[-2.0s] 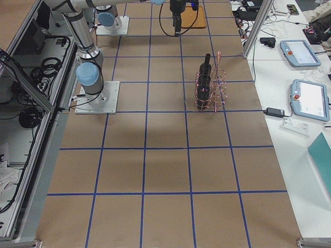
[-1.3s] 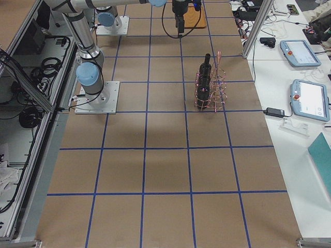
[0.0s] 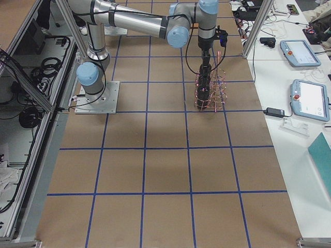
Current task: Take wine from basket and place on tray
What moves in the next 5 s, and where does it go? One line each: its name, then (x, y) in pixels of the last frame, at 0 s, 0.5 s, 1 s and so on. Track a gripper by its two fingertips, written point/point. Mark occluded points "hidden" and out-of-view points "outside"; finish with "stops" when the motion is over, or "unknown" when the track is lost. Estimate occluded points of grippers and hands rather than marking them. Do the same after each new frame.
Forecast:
dark wine bottle: (205, 79) (205, 79) (205, 79) (205, 78) (205, 74) (205, 70) (196, 58) (182, 42) (170, 29) (169, 31) (168, 34)
robot's right gripper: (205, 58)/(206, 69) (209, 62)/(210, 73) (208, 65)/(209, 74) (206, 68)/(206, 74) (206, 69)/(206, 73) (208, 57)/(209, 61) (197, 35)/(198, 39) (180, 16)/(180, 20) (171, 14)/(170, 17) (169, 18)/(168, 21) (168, 21)/(168, 24)

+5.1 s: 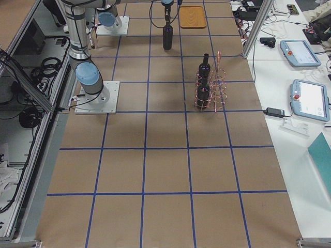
dark wine bottle: (168, 34) (167, 36) (167, 37) (167, 37) (167, 37) (167, 37) (168, 35) (171, 29) (176, 23) (191, 8) (194, 6)
robot's left gripper: outside outside outside outside outside/(175, 1) (170, 12)/(169, 20) (168, 19)/(167, 26) (168, 20)/(168, 23) (180, 4)/(180, 6) outside outside
robot's right gripper: (168, 21)/(168, 24) (168, 22)/(168, 26) (171, 16)/(170, 24) (180, 23)/(182, 33) (179, 26)/(182, 36) (175, 29)/(177, 39) (175, 30)/(177, 40) (171, 33)/(173, 44) (169, 35)/(170, 45) (172, 32)/(174, 43) (174, 32)/(174, 42)

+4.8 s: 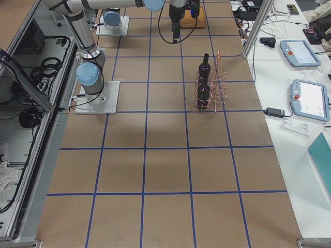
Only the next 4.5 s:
robot's right gripper: (174, 32)/(175, 42) (173, 32)/(174, 42) (173, 32)/(174, 42) (174, 32)/(174, 42) (174, 33)/(175, 43) (174, 33)/(175, 43) (181, 31)/(182, 41) stops

